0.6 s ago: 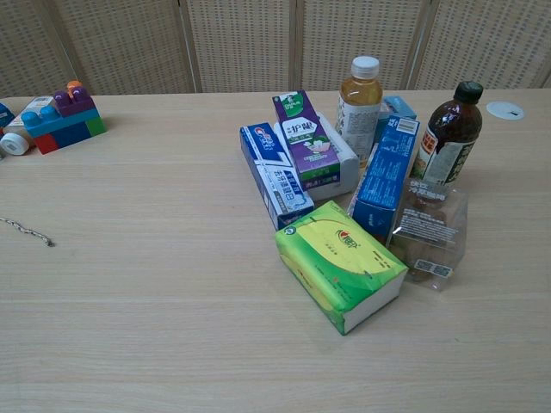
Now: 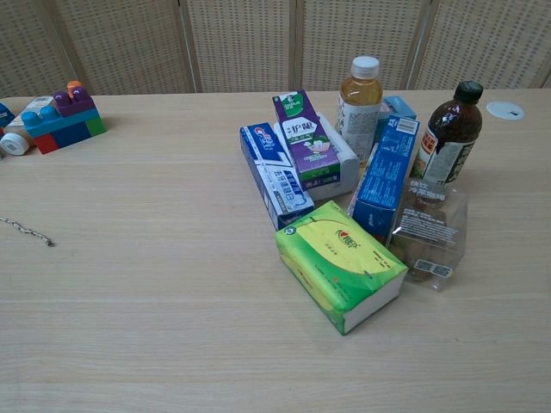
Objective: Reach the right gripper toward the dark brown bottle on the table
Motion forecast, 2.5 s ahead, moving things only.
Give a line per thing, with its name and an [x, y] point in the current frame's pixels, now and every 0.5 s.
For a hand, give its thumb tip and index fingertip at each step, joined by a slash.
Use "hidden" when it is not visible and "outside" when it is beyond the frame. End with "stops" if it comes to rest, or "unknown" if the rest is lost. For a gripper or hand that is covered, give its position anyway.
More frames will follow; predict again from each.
robot hand: outside outside [504, 155]/[509, 86] [440, 146]/[464, 85] [419, 137]/[442, 89] [423, 130]/[437, 108]

